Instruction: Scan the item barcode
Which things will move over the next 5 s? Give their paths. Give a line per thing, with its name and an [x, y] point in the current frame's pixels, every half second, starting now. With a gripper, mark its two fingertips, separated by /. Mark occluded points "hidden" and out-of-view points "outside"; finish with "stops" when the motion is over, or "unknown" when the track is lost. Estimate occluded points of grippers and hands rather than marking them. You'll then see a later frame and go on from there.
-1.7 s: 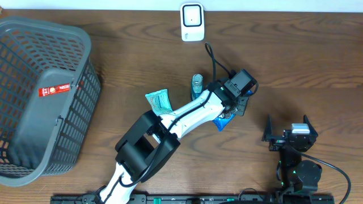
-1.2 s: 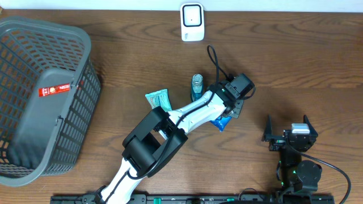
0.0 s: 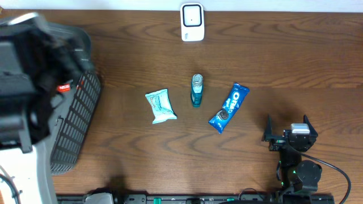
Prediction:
red Nescafe sachet: [61, 89] [61, 89] [61, 89] [61, 89] [61, 88] [63, 93] [44, 79] [105, 59] [220, 70] [238, 101] [250, 119]
robot's left gripper: [37, 65]/[73, 47] [28, 89]/[44, 60] [50, 102]/[52, 75] [57, 101]/[58, 77] [59, 101]/[59, 78] [61, 98]/[61, 98] [34, 81]/[34, 80] [104, 56]/[105, 55] [232, 64]/[233, 64] [248, 96]/[249, 96] [256, 108]/[264, 112]

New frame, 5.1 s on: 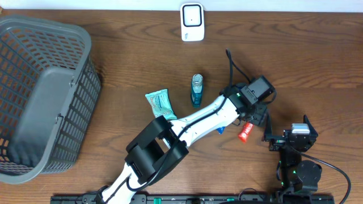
robot's left gripper: [250, 106]/[270, 114] [227, 75]/[253, 88] outside/[203, 11] outside [0, 44]/[61, 35] outside/[54, 92] outside/[36, 138] outside/[32, 171] outside/[52, 172] outside/[41, 174] outside/[42, 173]
robot's right gripper: [269, 115]/[302, 115] [269, 115]/[302, 115] [269, 115]/[302, 115] [269, 115]/[302, 115] [262, 120]/[291, 122] [262, 114]/[291, 118] [245, 105]/[272, 106] [232, 104]/[261, 107] [217, 95]/[246, 96] [196, 79]/[225, 79] [185, 70]/[215, 71]

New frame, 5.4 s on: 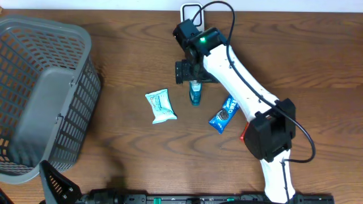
small teal mouthwash bottle: [195, 89] [196, 89] [196, 90] [196, 92] [194, 95] [188, 94] [199, 79] [214, 58] hidden hidden hidden
robot's left gripper: outside/[42, 173] outside/[41, 173] outside/[41, 173] outside/[41, 173] outside/[41, 173] outside/[41, 173] outside/[43, 169] [31, 142]/[72, 130] [65, 119]/[102, 114] [82, 112]/[116, 111] [95, 110]/[127, 114]
robot's right gripper: [183, 81]/[209, 80] [186, 85]/[206, 84] [193, 85]/[200, 85] [193, 92]/[201, 91] [189, 90]/[196, 89] [186, 89]/[191, 88] [199, 74]/[206, 72] [213, 48]/[221, 45] [216, 12]/[224, 9] [195, 3]/outside [191, 10]/[196, 5]

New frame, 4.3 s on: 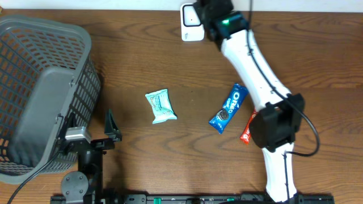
small teal mouthwash bottle: hidden hidden hidden [224, 15] [286, 41] hidden hidden hidden hidden [360, 93] [360, 93]
robot's left gripper: [75, 115]/[109, 111] [92, 111]/[124, 113] [96, 110]/[128, 114] [105, 109]/[136, 118] [99, 110]/[131, 115] [101, 111]/[132, 116] [103, 113]/[133, 117] [104, 113]/[133, 118] [104, 113]/[133, 118] [104, 113]/[133, 118] [95, 116]/[124, 116]
robot's right gripper: outside [191, 10]/[196, 6] [194, 9]/[199, 5] [214, 14]/[219, 10] [279, 35]/[286, 31] [342, 56]/[351, 56] outside outside outside [343, 43]/outside [256, 56]/[281, 69]

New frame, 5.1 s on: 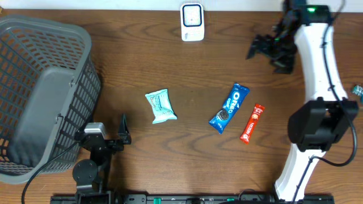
red Nescafe sachet: [252, 124] [252, 124] [252, 124] [252, 124] [252, 124] [257, 127] [260, 130] stops
blue Oreo pack: [229, 108] [229, 108] [229, 108] [229, 108] [233, 112] [236, 117] [227, 107] [200, 95] [174, 86] [168, 85] [186, 75]
robot's right gripper: [244, 59]/[269, 71] [214, 78]/[241, 90] [214, 96]/[233, 105] [221, 100]/[239, 107] [230, 111]/[241, 114] [245, 126]/[245, 126] [226, 106]/[226, 106] [199, 88]/[199, 88] [172, 90]/[172, 90] [169, 87]/[169, 87] [183, 78]/[183, 78]

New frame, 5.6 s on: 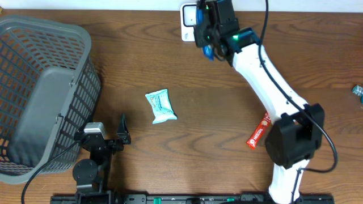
blue Oreo pack: [204, 31] [198, 11] [203, 27] [209, 43] [211, 50] [211, 50] [208, 44] [205, 36] [201, 29] [205, 12] [218, 26]
robot's right gripper: [200, 24]/[200, 24] [203, 6]/[203, 6] outside [205, 22]/[213, 19] [202, 39]/[225, 44] [202, 40]/[222, 49] [211, 51]/[212, 52] [209, 47]/[209, 47] [200, 25]/[200, 25] [201, 4]/[201, 4] [216, 20]/[216, 20]

